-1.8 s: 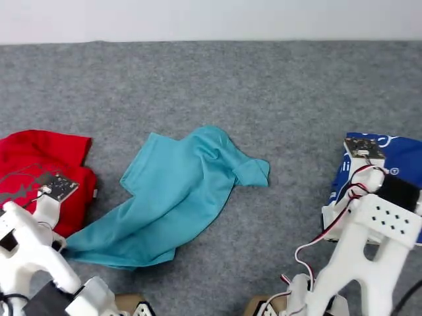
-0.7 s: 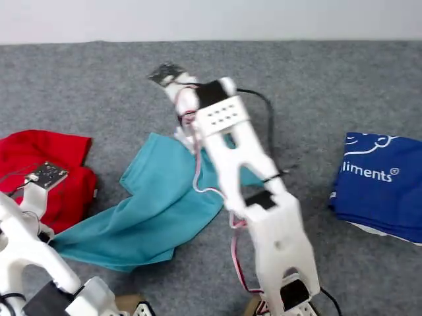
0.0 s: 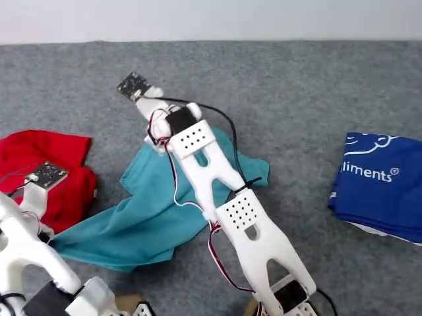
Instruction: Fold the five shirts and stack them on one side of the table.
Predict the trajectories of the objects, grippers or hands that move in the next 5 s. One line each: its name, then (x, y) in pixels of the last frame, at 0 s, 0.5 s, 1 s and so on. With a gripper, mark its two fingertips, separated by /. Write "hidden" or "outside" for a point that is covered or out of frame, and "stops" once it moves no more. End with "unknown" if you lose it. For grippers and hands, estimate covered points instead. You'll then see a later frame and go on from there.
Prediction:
teal T-shirt: (173, 198) (173, 198) (175, 202) (179, 205) (178, 205) (177, 203) (170, 191) (189, 149) (221, 113) (234, 114) (241, 112)
left gripper: (51, 242)/(55, 244) (51, 242)/(55, 244) (51, 242)/(55, 244) (48, 240)/(52, 242) (50, 236)/(54, 240) (50, 236)/(54, 240) (45, 196)/(49, 199) (79, 117)/(84, 119) (90, 69)/(96, 71) (94, 82)/(99, 84) (64, 75)/(69, 79)
right gripper: (151, 151)/(166, 139) (151, 151)/(158, 146) (171, 162)/(175, 159) (191, 166)/(195, 163) (180, 163)/(189, 156) (173, 162)/(177, 159) (180, 131)/(185, 128) (253, 61)/(258, 58) (324, 38)/(331, 35) (362, 17)/(379, 22) (387, 6)/(408, 15)

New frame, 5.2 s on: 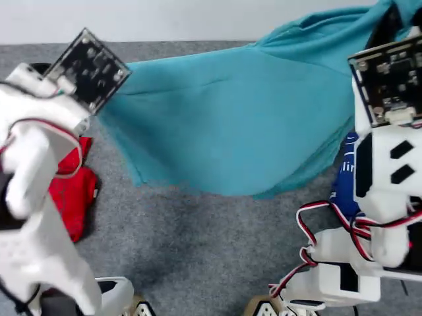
teal T-shirt: (243, 109) (234, 152) (229, 167) (221, 168) (220, 169) (223, 174) (225, 187) stops
left gripper: (46, 66)/(51, 70) (14, 97)/(20, 92) (74, 122)/(79, 123) (114, 110)/(119, 113) (126, 110)/(130, 113) (133, 125)/(136, 129) (133, 167)/(136, 171) (131, 182)/(135, 187) (119, 167)/(128, 183) (120, 155)/(128, 167) (123, 144)/(129, 151)
right gripper: (394, 5)/(414, 14) (412, 79)/(420, 78) (360, 86)/(367, 83) (308, 78)/(313, 75) (292, 87)/(298, 84) (289, 106)/(294, 102) (290, 146)/(294, 142) (287, 168)/(293, 164) (297, 166)/(310, 158) (292, 169)/(305, 162) (286, 173)/(297, 168)

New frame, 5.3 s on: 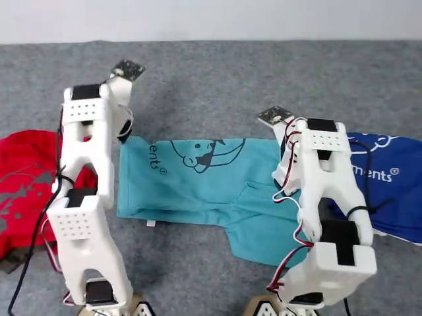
left gripper: (125, 137)/(129, 140) (121, 137)/(126, 140) (118, 137)/(123, 140) (124, 124)/(138, 128) (156, 134)/(170, 141) (189, 145)/(201, 154) (239, 161)/(250, 172) (247, 185)/(256, 194) (247, 192)/(252, 198) (251, 178)/(257, 185) (261, 180)/(270, 190)
right gripper: (282, 176)/(293, 171) (290, 162)/(298, 161) (297, 149)/(304, 150) (290, 135)/(299, 134) (322, 141)/(330, 141) (354, 147)/(362, 148) (378, 165)/(386, 167) (364, 190)/(372, 192) (363, 187)/(371, 188) stops

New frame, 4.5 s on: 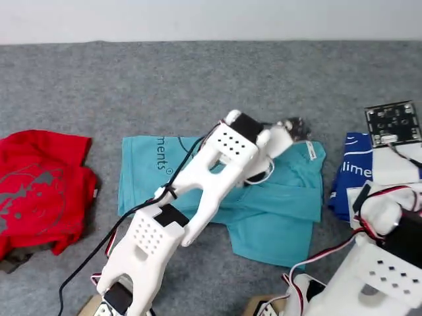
left gripper: (251, 178)/(257, 185) (261, 180)/(270, 190) (256, 182)/(263, 189) (255, 183)/(260, 188) (258, 190)/(262, 194) (254, 192)/(258, 196) (251, 194)/(255, 198) (249, 197)/(253, 201) (243, 195)/(247, 199) (243, 187)/(247, 192) (263, 238)/(266, 251)

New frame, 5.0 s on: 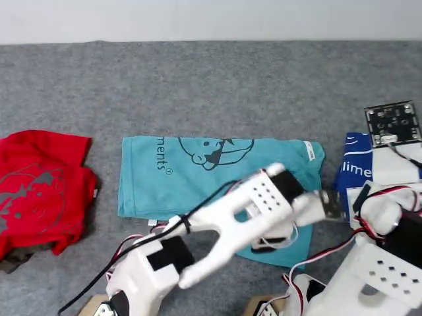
teal T-shirt: (228, 188) (228, 188) (226, 187) (225, 186) (222, 181) (219, 178) stops
left gripper: (263, 238)/(266, 251) (270, 256)/(271, 269) (271, 237)/(273, 247) (272, 219)/(275, 224) (267, 190)/(270, 194) (251, 172)/(255, 175) (234, 164)/(239, 168) (229, 142)/(240, 151) (273, 184)/(280, 193) (260, 182)/(266, 188) (250, 184)/(255, 188)

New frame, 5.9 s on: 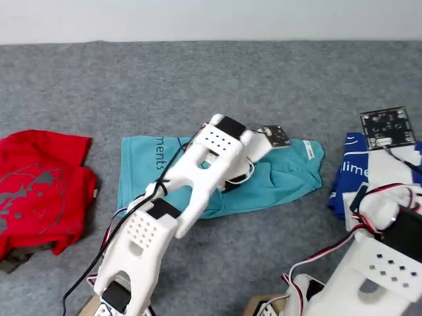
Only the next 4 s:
left gripper: (230, 186)/(235, 190) (247, 177)/(252, 181) (241, 179)/(246, 182) (221, 169)/(226, 173) (175, 162)/(181, 165) (90, 176)/(96, 177) (38, 185)/(44, 185) stops
right gripper: (359, 191)/(367, 192) (359, 191)/(367, 192) (359, 191)/(367, 192) (345, 192)/(353, 193) (316, 189)/(324, 189) (279, 182)/(286, 180) (257, 176)/(264, 173) (261, 173)/(268, 169) (268, 166)/(275, 162)

